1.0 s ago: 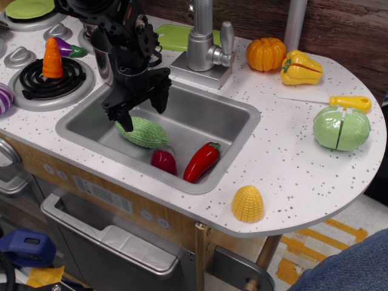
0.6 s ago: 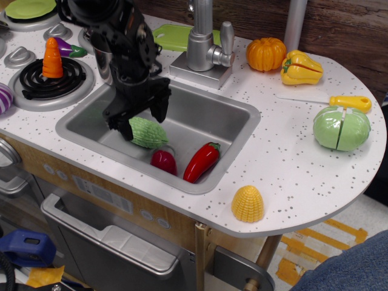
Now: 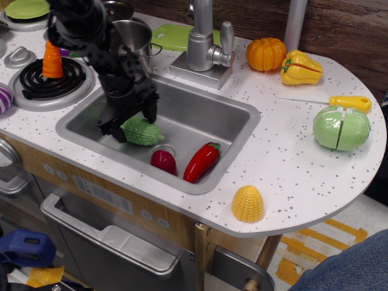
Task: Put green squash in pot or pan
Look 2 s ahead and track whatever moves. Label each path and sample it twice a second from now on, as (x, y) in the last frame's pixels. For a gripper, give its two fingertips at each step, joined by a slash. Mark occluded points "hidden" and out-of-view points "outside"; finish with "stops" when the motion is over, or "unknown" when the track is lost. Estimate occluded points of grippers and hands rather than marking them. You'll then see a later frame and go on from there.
bumpy green squash: (138, 130) (138, 128) (133, 130) (117, 102) (95, 48)
black robot gripper: (122, 142)/(152, 122) (127, 143)/(155, 122) (122, 146)/(150, 126) (103, 117)/(134, 102) (79, 61)/(115, 52)

